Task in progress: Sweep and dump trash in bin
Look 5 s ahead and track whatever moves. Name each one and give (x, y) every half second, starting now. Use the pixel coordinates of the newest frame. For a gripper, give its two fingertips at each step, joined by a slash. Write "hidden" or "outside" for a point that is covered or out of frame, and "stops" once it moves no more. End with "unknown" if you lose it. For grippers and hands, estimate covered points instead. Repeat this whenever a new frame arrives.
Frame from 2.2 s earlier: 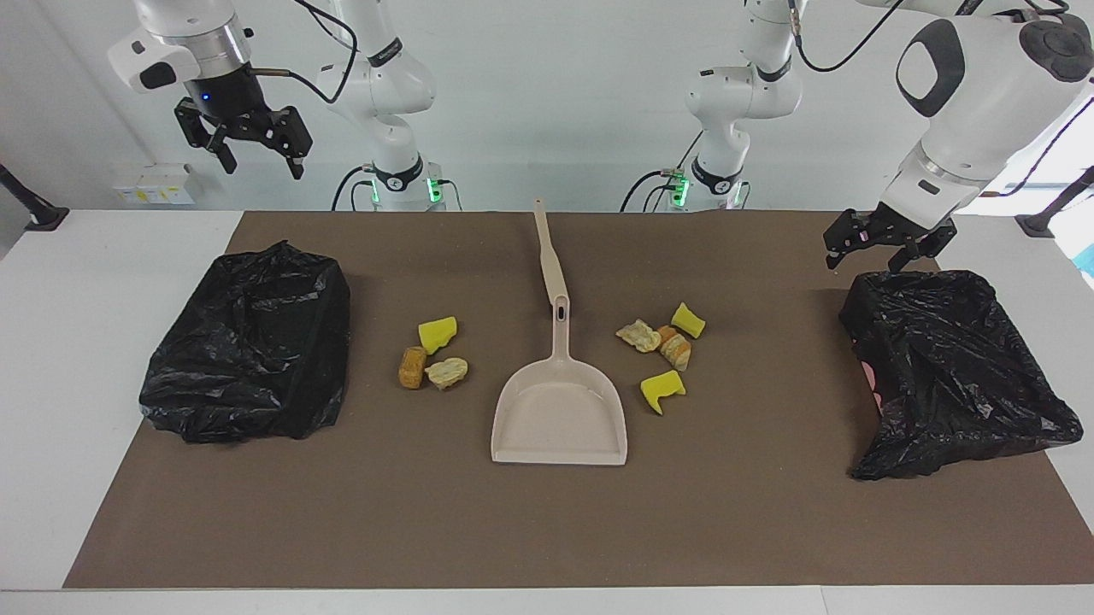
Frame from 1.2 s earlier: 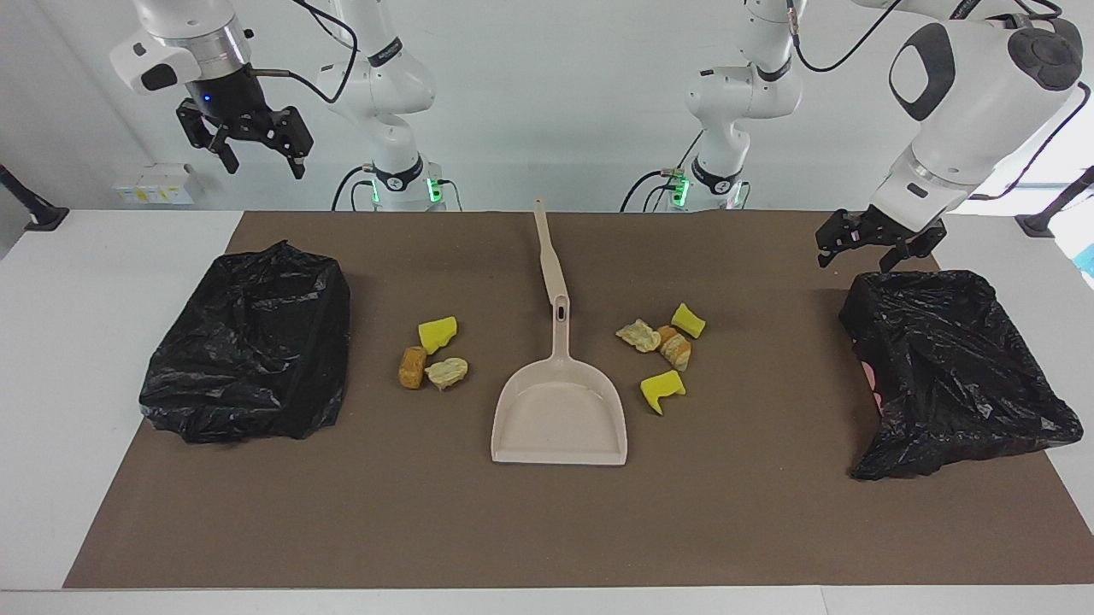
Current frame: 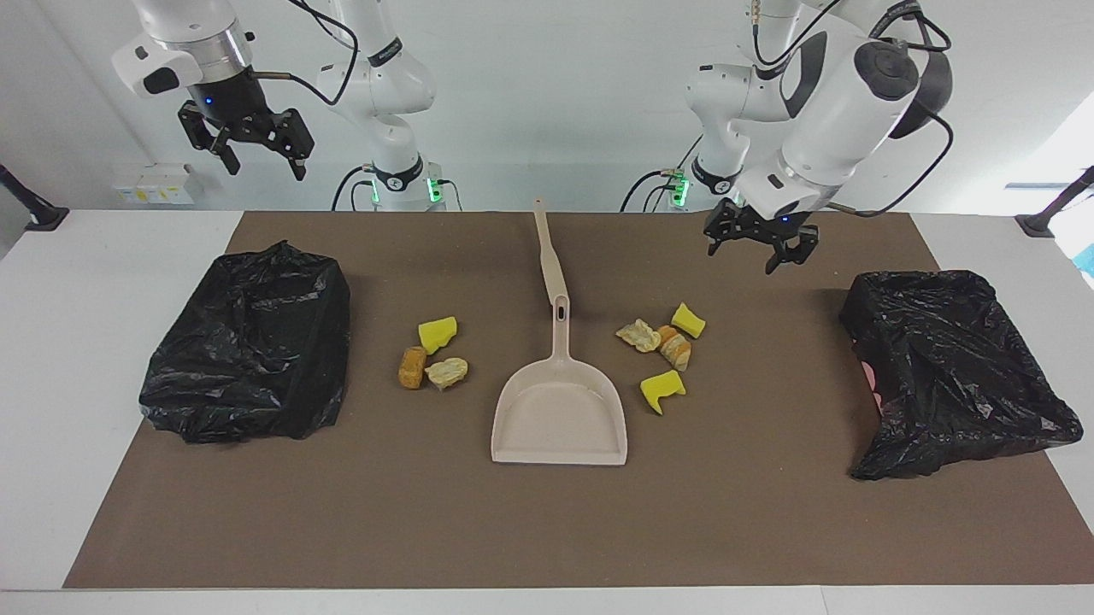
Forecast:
beige hand brush: (550, 261) (550, 261) (550, 261) (550, 261) (550, 261) (552, 263) (582, 272) (620, 285) (698, 301) (749, 308) (787, 319)
pale bread chunk: (638, 335) (638, 335) (638, 335) (638, 335) (638, 335) (638, 335) (638, 335) (646, 340) (676, 356) (674, 348) (672, 346)
striped croissant piece: (673, 347) (673, 347) (673, 347) (673, 347) (673, 347) (673, 347) (673, 347) (682, 351) (719, 359) stops
robot's left gripper: (655, 251)/(704, 269) (593, 252)/(640, 258) (545, 244)/(588, 244) (522, 236)/(562, 234) (523, 239)/(561, 236) (535, 237)/(556, 235) (563, 241)/(574, 239) (611, 254)/(621, 250) (668, 274)/(678, 267) (729, 285)/(739, 278) (784, 294)/(795, 290)
robot's right gripper: (238, 171)/(299, 176) (238, 171)/(299, 177) (238, 171)/(299, 176) (238, 171)/(299, 176) (238, 169)/(298, 175) (237, 169)/(298, 174) (237, 169)/(298, 174) (246, 169)/(306, 173) (366, 223)/(423, 226) (488, 310)/(537, 316) (531, 327)/(577, 334)

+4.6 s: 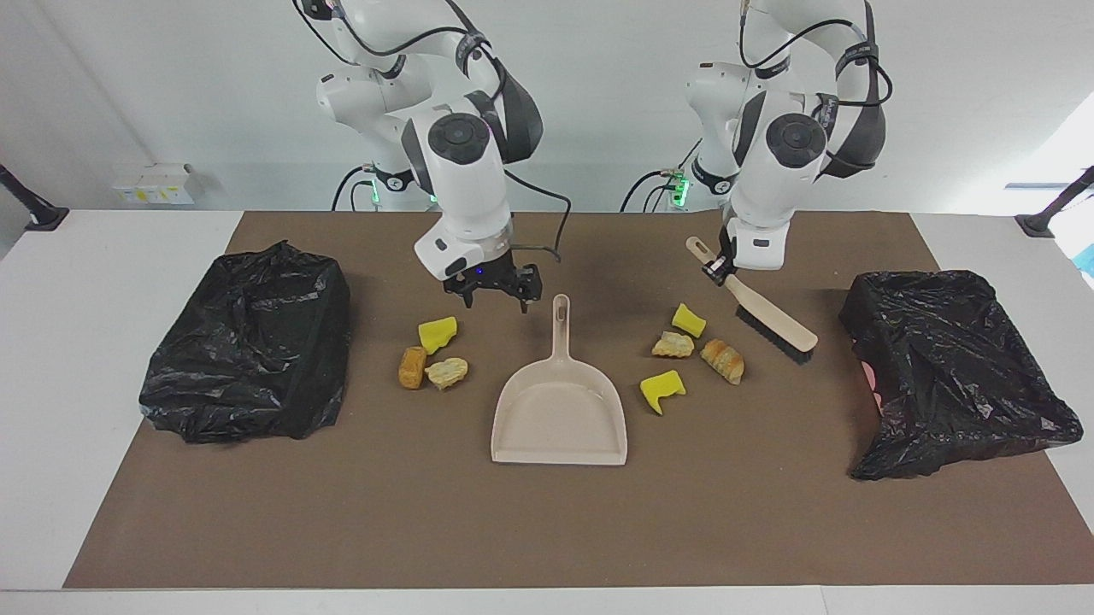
beige hand brush: (761, 309) (795, 322) (797, 330) (775, 332) (760, 331) (737, 326) (725, 325) (681, 320) (634, 314) (625, 312) (674, 332)
beige dustpan: (559, 403) (559, 403) (553, 403) (557, 394) (569, 373) (570, 347) stops
small yellow sponge piece: (687, 319) (687, 319) (687, 319) (687, 319) (687, 319) (687, 319) (687, 319) (665, 314) (641, 315) (629, 328) (627, 328)
pale bread chunk: (672, 345) (672, 346) (672, 347) (672, 347) (672, 347) (672, 347) (668, 347) (636, 336) (603, 329) (597, 340) (592, 333)
striped croissant piece: (723, 360) (723, 360) (723, 360) (723, 360) (723, 360) (718, 360) (711, 360) (671, 361) (625, 363) (596, 370) (592, 372)
robot's left gripper: (747, 288)/(756, 281) (787, 293)/(798, 290) (778, 295)/(790, 294) (756, 298)/(768, 297) (738, 295)/(750, 293) (711, 295)/(722, 292) (701, 294)/(712, 291) (657, 287)/(667, 286) (599, 267)/(610, 268) (615, 274)/(626, 274) (671, 308)/(683, 308)
robot's right gripper: (503, 314)/(551, 322) (533, 328)/(578, 335) (549, 330)/(568, 333) (539, 330)/(556, 327) (508, 316)/(520, 306) (493, 327)/(497, 313) (511, 319)/(516, 305) stops

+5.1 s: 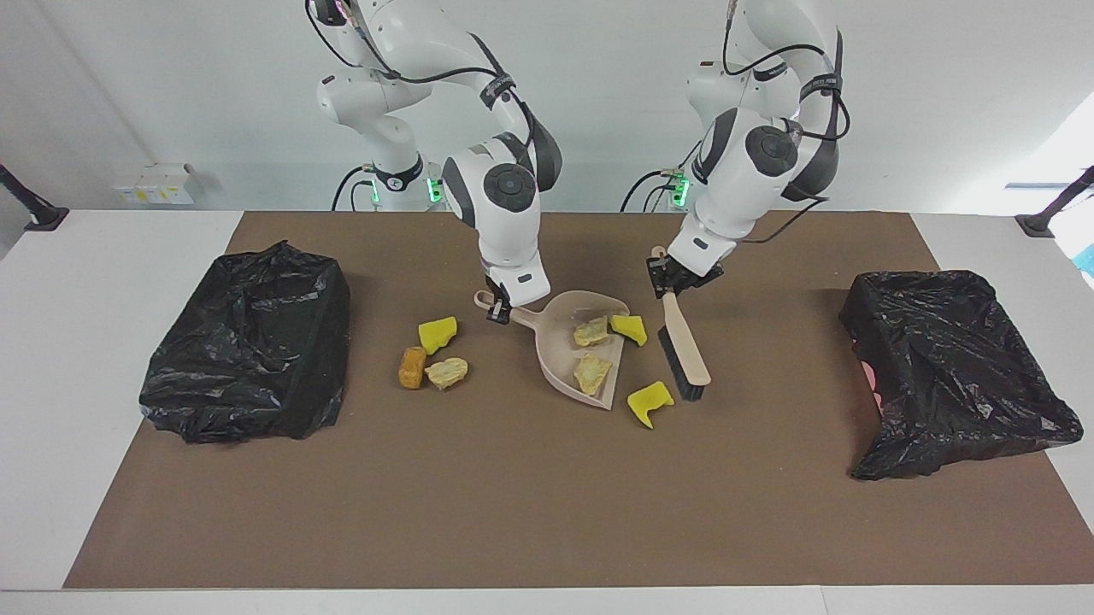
beige hand brush: (680, 335) (668, 355) (648, 340) (662, 340) (673, 343) (649, 324) (604, 279) stops
beige dustpan: (571, 343) (571, 347) (571, 348) (573, 349) (566, 353) (437, 317) (267, 284) (203, 283) (208, 280) (206, 280) (195, 284)
small yellow sponge piece: (627, 328) (632, 333) (612, 322) (600, 316) (593, 321) (479, 286) (315, 251) (253, 258) (254, 255) (252, 258) (255, 270)
notched yellow sponge piece: (648, 401) (636, 400) (609, 386) (593, 378) (584, 384) (440, 353) (269, 314) (210, 316) (257, 332) (273, 343) (272, 347)
pale bread chunk: (591, 331) (593, 338) (587, 339) (583, 340) (576, 345) (449, 310) (281, 272) (219, 275) (247, 281) (266, 297) (268, 310)
striped croissant piece: (591, 372) (588, 379) (572, 374) (562, 371) (554, 377) (409, 343) (240, 306) (177, 306) (236, 321) (277, 330) (289, 333)
robot's left gripper: (675, 312)/(687, 312) (653, 314)/(665, 315) (613, 282)/(624, 284) (653, 299)/(665, 300) (664, 303)/(676, 304) (634, 290)/(645, 288) (587, 251)/(598, 249) (591, 255)/(609, 252) (611, 292)/(653, 285) (681, 320)/(725, 314) (763, 309)/(811, 306)
robot's right gripper: (505, 320)/(512, 307) (505, 320)/(512, 307) (505, 320)/(512, 307) (505, 320)/(512, 307) (479, 319)/(488, 307) (364, 270)/(377, 257) (189, 236)/(205, 224) (118, 227)/(134, 216) (115, 233)/(127, 220) (113, 239)/(122, 224) (97, 239)/(107, 224)

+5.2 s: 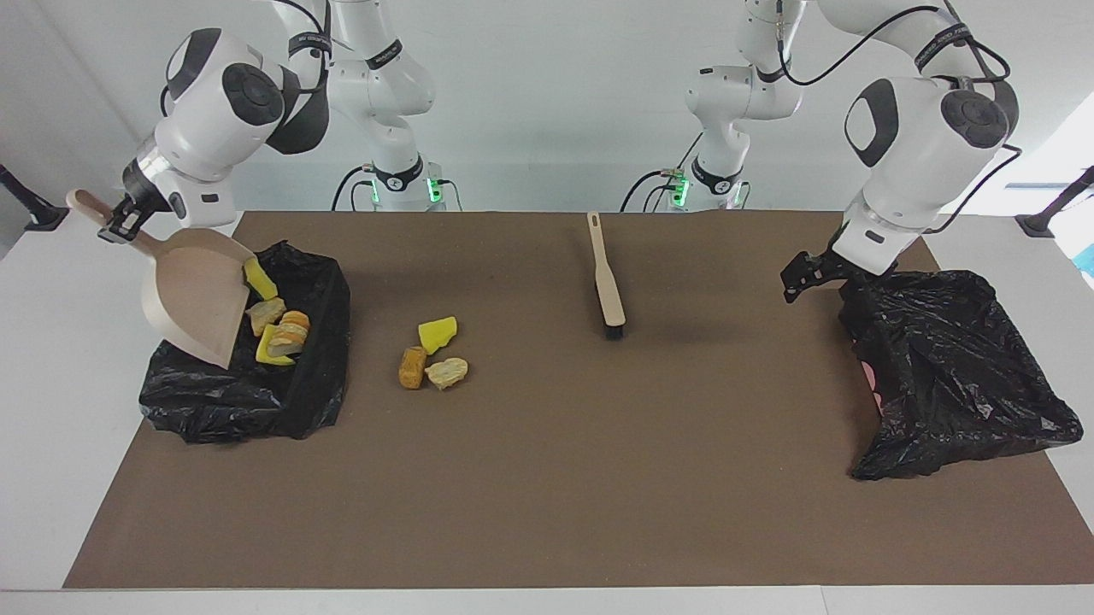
beige dustpan: (190, 287) (198, 268) (289, 261) (415, 310) (528, 387) (595, 438) (608, 445) stops
robot's left gripper: (789, 299)/(840, 297) (841, 292)/(891, 287) (832, 271)/(888, 270) (833, 268)/(888, 268) stops
robot's right gripper: (105, 237)/(115, 221) (119, 211)/(130, 196) (224, 174)/(238, 164) (358, 229)/(376, 224) (507, 304)/(526, 302) (585, 363)/(603, 363) (594, 367)/(612, 366) (573, 353)/(621, 352) (581, 259)/(630, 254) (588, 248)/(628, 240) (582, 247)/(621, 238)

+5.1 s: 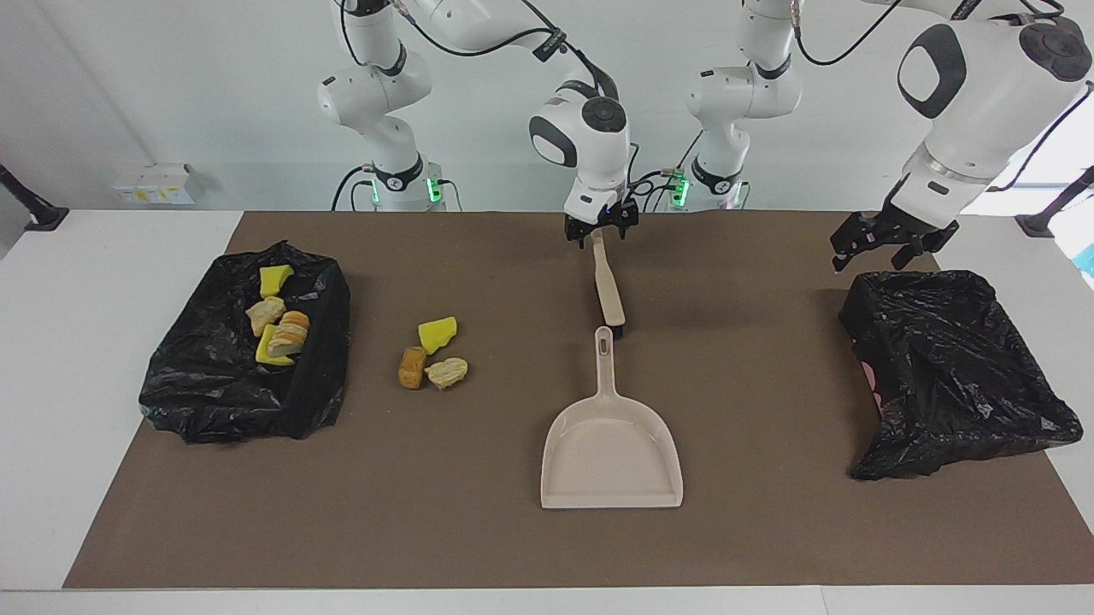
beige hand brush: (607, 282) (610, 282) (585, 270) (485, 262) (405, 313) (392, 325) (422, 320) (423, 315) (396, 311) (411, 311) (443, 319)
beige dustpan: (610, 444) (610, 444) (610, 444) (610, 444) (610, 444) (610, 444) (611, 444) (616, 442) (630, 422) (624, 404) (606, 378)
yellow sponge wedge: (438, 333) (438, 333) (438, 333) (438, 333) (438, 333) (439, 331) (448, 317) (458, 314) (458, 314) (458, 314) (475, 314)
brown nugget: (412, 366) (412, 366) (412, 366) (412, 366) (412, 366) (417, 364) (444, 355) (453, 350) (453, 350) (453, 350) (467, 352)
pale bread chunk: (446, 372) (446, 372) (446, 372) (446, 372) (446, 372) (450, 372) (473, 371) (482, 371) (482, 371) (482, 371) (493, 374)
robot's left gripper: (840, 266)/(895, 265) (840, 266)/(895, 265) (817, 267)/(874, 268) (726, 290)/(782, 293) (618, 338)/(669, 341) (583, 362)/(631, 363) (590, 369)/(619, 370) (607, 370)/(624, 371) (665, 345)/(680, 353) (674, 344)/(686, 356) (677, 343)/(683, 357)
robot's right gripper: (582, 247)/(621, 237) (591, 246)/(605, 243) (566, 230)/(578, 228) (469, 208)/(483, 207) (394, 260)/(408, 260) (379, 280)/(392, 279) (416, 273)/(429, 272) (422, 270)/(435, 271) (399, 260)/(412, 262) (417, 264)/(430, 266) (447, 274)/(459, 277)

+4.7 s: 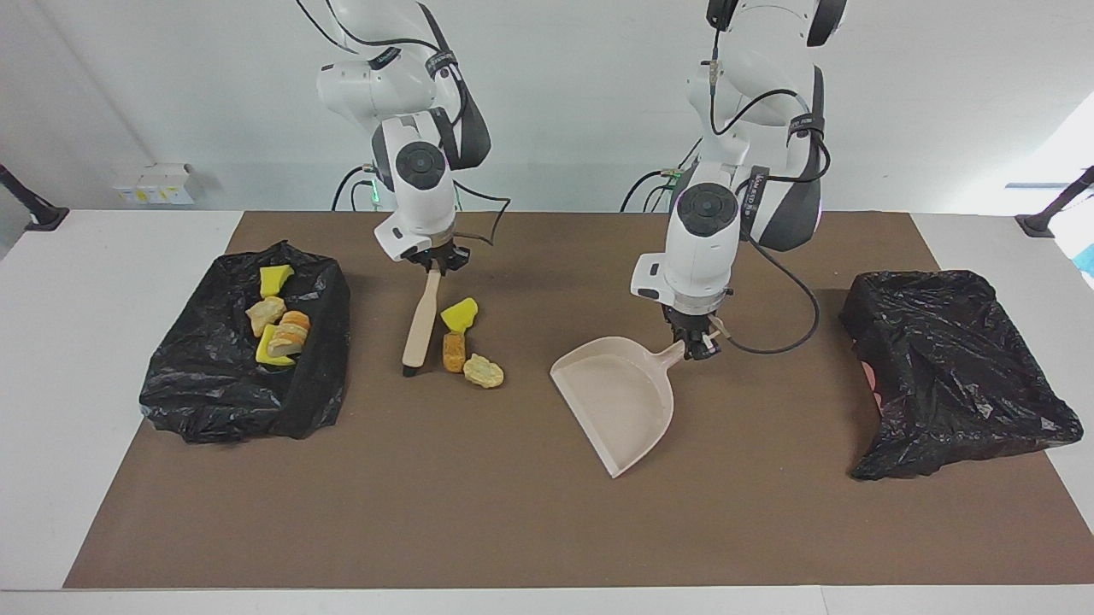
beige hand brush: (422, 316) (456, 320) (499, 319) (513, 308) (484, 319) (489, 337) (501, 313) (477, 310) (465, 361) (526, 334) (497, 306)
beige dustpan: (621, 395) (597, 367) (581, 349) (576, 345) (579, 348) (585, 353) (586, 354) (586, 354) (586, 354) (586, 354) (598, 360)
yellow sponge wedge: (458, 314) (486, 314) (517, 311) (529, 307) (522, 318) (528, 331) (535, 329) (540, 328) (542, 328) (553, 326) (561, 332)
brown nugget: (453, 350) (477, 352) (525, 355) (571, 358) (580, 363) (590, 370) (590, 371) (590, 371) (590, 370) (594, 357) (604, 363)
pale bread chunk: (482, 371) (501, 376) (519, 384) (525, 388) (522, 389) (528, 393) (528, 390) (520, 387) (523, 387) (578, 337) (597, 337)
robot's left gripper: (679, 344)/(689, 356) (665, 338)/(669, 351) (643, 321)/(645, 333) (639, 326)/(641, 338) (641, 327)/(644, 339) (649, 329)/(653, 341) (648, 329)/(653, 341) (648, 329)/(653, 341) (648, 329)/(653, 341) (648, 329)/(653, 341) (662, 336)/(666, 348)
robot's right gripper: (430, 270)/(442, 272) (458, 276)/(470, 279) (510, 278)/(522, 279) (533, 249)/(546, 249) (462, 268)/(475, 266) (458, 302)/(470, 298) (501, 267)/(513, 263) (449, 256)/(462, 254) (441, 317)/(454, 313) (509, 285)/(521, 281) (486, 257)/(499, 255)

